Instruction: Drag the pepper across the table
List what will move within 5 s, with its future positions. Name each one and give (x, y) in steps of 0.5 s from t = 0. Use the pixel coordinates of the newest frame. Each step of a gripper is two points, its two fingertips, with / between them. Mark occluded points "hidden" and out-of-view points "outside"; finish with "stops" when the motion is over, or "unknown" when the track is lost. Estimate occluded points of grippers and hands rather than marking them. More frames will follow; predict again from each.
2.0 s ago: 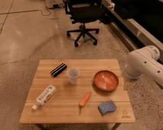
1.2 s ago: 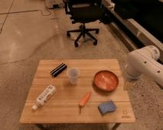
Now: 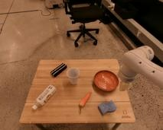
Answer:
robot's right gripper: (119, 92)/(115, 78) (114, 93)/(110, 78) (105, 94)/(99, 80) (99, 96)/(93, 82) (95, 98)/(88, 85) (92, 100)/(86, 87) (92, 102)/(85, 89) (92, 103)/(85, 90) (91, 103)/(85, 91) stops

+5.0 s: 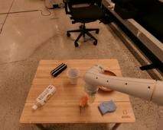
orange pepper: (85, 100) (85, 100) (85, 100) (85, 100) (85, 100) (85, 100) (85, 100) (85, 100) (84, 100) (83, 100) (82, 98)
robot's right gripper: (91, 104)/(84, 92) (90, 105)/(84, 92) (90, 105)/(84, 93) (90, 105)/(84, 93) (89, 105)/(84, 94) (89, 105)/(84, 94) (89, 105)/(84, 94) (89, 105)/(83, 94) (89, 104)/(83, 94) (88, 102)/(84, 95) (87, 100)/(84, 95)

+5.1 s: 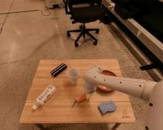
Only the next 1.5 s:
orange pepper: (82, 98) (82, 96) (81, 94) (81, 93)
robot's right gripper: (86, 99)/(84, 95) (86, 97)/(84, 94) (85, 95)/(84, 92) (85, 93)/(83, 91)

